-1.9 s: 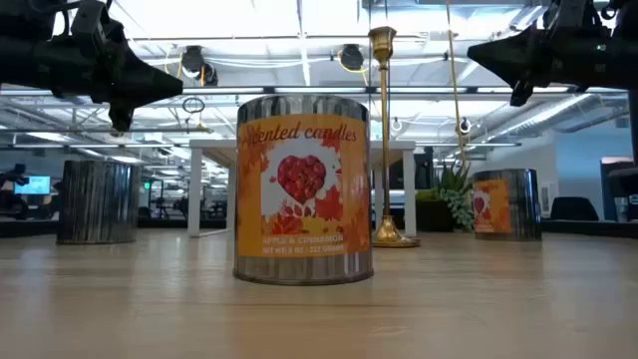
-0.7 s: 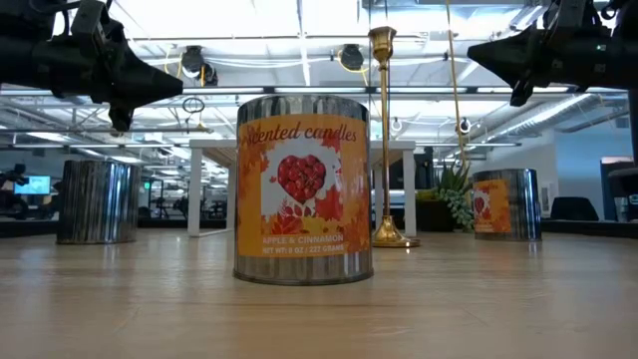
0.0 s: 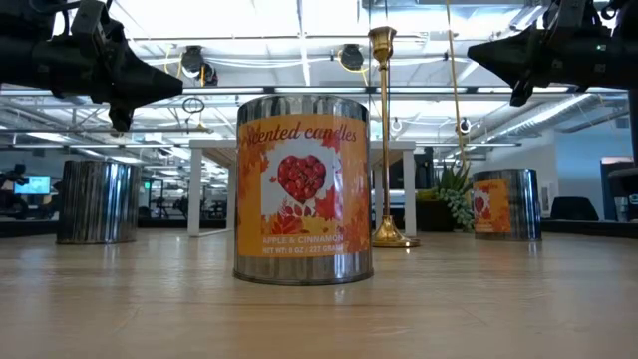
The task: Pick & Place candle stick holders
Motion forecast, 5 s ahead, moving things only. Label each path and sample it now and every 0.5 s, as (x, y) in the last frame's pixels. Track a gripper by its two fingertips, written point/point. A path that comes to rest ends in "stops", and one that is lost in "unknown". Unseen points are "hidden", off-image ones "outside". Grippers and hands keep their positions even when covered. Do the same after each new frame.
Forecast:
robot's left gripper: (184, 91)/(183, 86) (184, 90)/(183, 86) (184, 91)/(183, 86) (184, 91)/(183, 86) (184, 90)/(183, 86) (185, 87)/(184, 83) (181, 77)/(178, 71) (183, 71)/(174, 56) (171, 60)/(163, 44) (157, 67)/(149, 50) (147, 107)/(141, 90)
robot's right gripper: (470, 72)/(469, 73) (470, 72)/(469, 72) (470, 72)/(469, 73) (470, 72)/(469, 72) (470, 71)/(470, 71) (472, 58)/(472, 58) (476, 50)/(474, 53) (474, 57)/(467, 69) (466, 38)/(457, 51) (462, 27)/(453, 43) (464, 26)/(452, 40)

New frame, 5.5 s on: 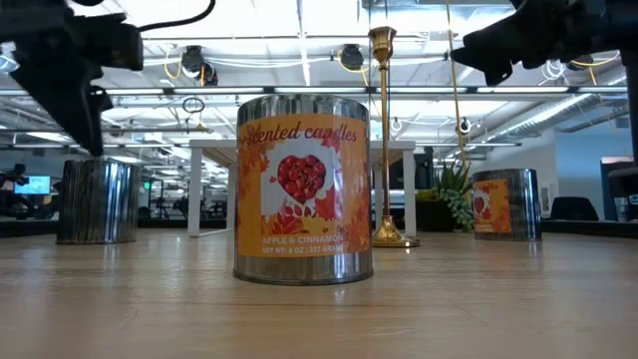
silver candle tin: (99, 201) (99, 201) (85, 200) (110, 137) (135, 74) (196, 70) (236, 98) (244, 122) (245, 126) stops
robot's left gripper: (99, 158)/(89, 150) (89, 179)/(76, 180) (76, 183)/(75, 183) (81, 153)/(81, 153) (115, 43)/(115, 43) (202, 37)/(202, 37) (249, 84)/(249, 84) (250, 114)/(250, 114) (253, 117)/(253, 117) (255, 117)/(255, 116) (260, 115)/(262, 114)
robot's right gripper: (465, 38)/(453, 53) (463, 24)/(451, 39) (463, 21)/(450, 36) (463, 22)/(450, 36) (463, 22)/(450, 36) (462, 24)/(449, 38) (454, 34)/(442, 47) stops

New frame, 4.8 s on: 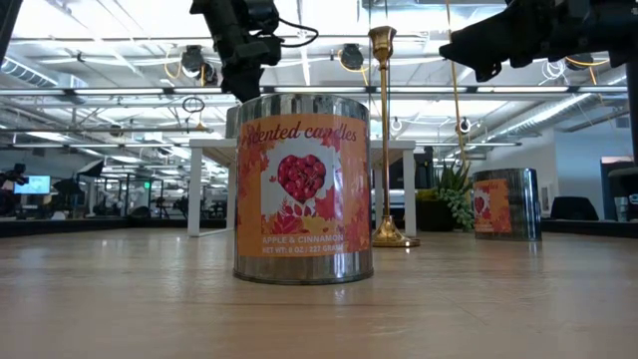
candle tin with orange label: (303, 189) (303, 189) (303, 189) (303, 189) (303, 189) (303, 189) (303, 189) (295, 189) (278, 169) (283, 100) (297, 58)
robot's left gripper: (259, 116)/(261, 114) (259, 108)/(260, 107) (250, 51)/(252, 48) (249, 27)/(245, 22) (272, 28)/(265, 17) (296, 47)/(289, 34) (326, 123)/(321, 115) (311, 153)/(306, 147) (305, 165)/(304, 164) (293, 77)/(293, 77) (301, 52)/(301, 52)
robot's right gripper: (453, 36)/(441, 49) (453, 36)/(441, 49) (453, 36)/(441, 49) (460, 49)/(446, 63) (465, 38)/(449, 54) (464, 35)/(448, 51) (466, 49)/(450, 64) stops

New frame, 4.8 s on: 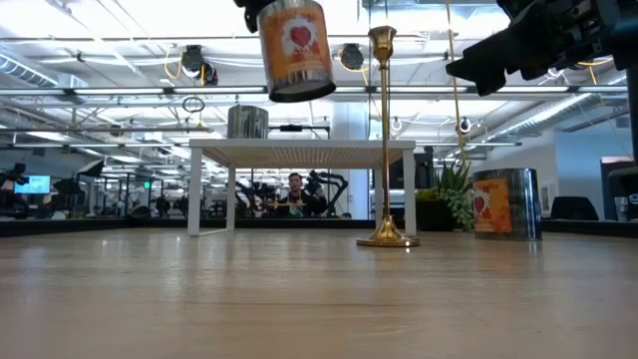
candle tin with orange label: (296, 50) (300, 73) (304, 96) (308, 114) (306, 124) stops
robot's left gripper: (300, 44)/(300, 44) (302, 65)/(302, 65) (301, 85)/(301, 85) (306, 106)/(306, 106) (304, 118)/(304, 117) (305, 117)/(305, 116) (305, 113)/(308, 112) (296, 37)/(299, 33) (255, 5)/outside (255, 48)/(248, 39) (256, 42)/(249, 32)
robot's right gripper: (466, 54)/(449, 68) (466, 54)/(449, 67) (466, 54)/(449, 67) (466, 55)/(449, 68) (470, 68)/(453, 80) (470, 69)/(453, 81) (458, 64)/(446, 75) (453, 67)/(447, 77) (492, 122)/(487, 129) (526, 166)/(519, 166) (529, 175)/(522, 174)

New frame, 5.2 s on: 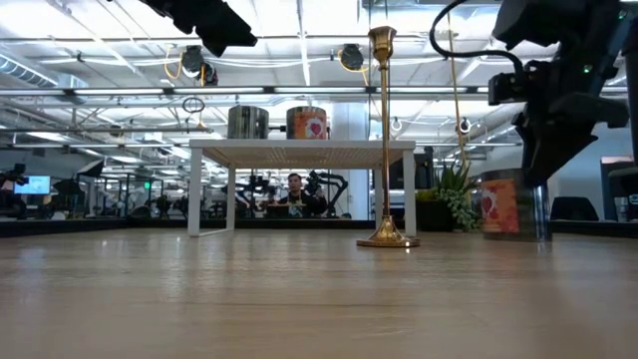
candle tin with orange label: (515, 204) (521, 204) (489, 146) (442, 100) (393, 79) (373, 104) (372, 111) (366, 114) (362, 119) (368, 122) (368, 123)
robot's left gripper: (256, 42)/(249, 32) (256, 42)/(249, 32) (252, 37)/(244, 25) (246, 24)/(236, 10) (245, 32)/(236, 20) stops
robot's right gripper: (531, 183)/(525, 181) (528, 182)/(528, 182) (491, 121)/(491, 121) (455, 47)/(455, 47) (398, 52)/(398, 52) (368, 89)/(368, 89) (367, 90)/(367, 90) (364, 97)/(364, 97) (356, 108)/(356, 108) (357, 110)/(358, 111) (343, 99)/(345, 102)

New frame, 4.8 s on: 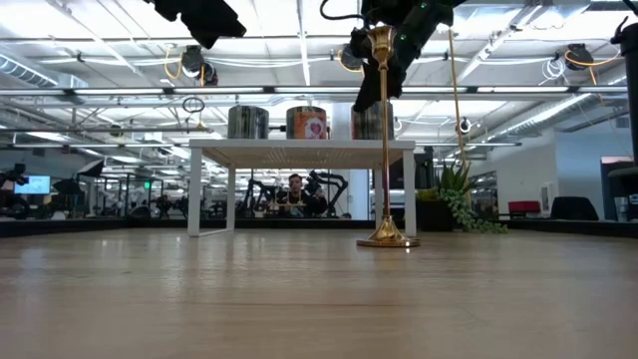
candle tin with orange label: (372, 123) (363, 123) (358, 124) stops
robot's left gripper: (245, 33)/(235, 20) (244, 33)/(235, 20) (245, 33)/(235, 20) (245, 32)/(236, 19) (247, 30)/(238, 17) (232, 21)/(224, 9) outside stops
robot's right gripper: (356, 109)/(357, 111) (346, 90)/(349, 94) (352, 83)/(353, 89) (355, 113)/(357, 116) (354, 113)/(356, 115) (364, 56)/(364, 61) (418, 49)/(410, 59) (416, 123)/(409, 131) (400, 153)/(395, 160) (378, 148)/(373, 154) (374, 151)/(374, 152)

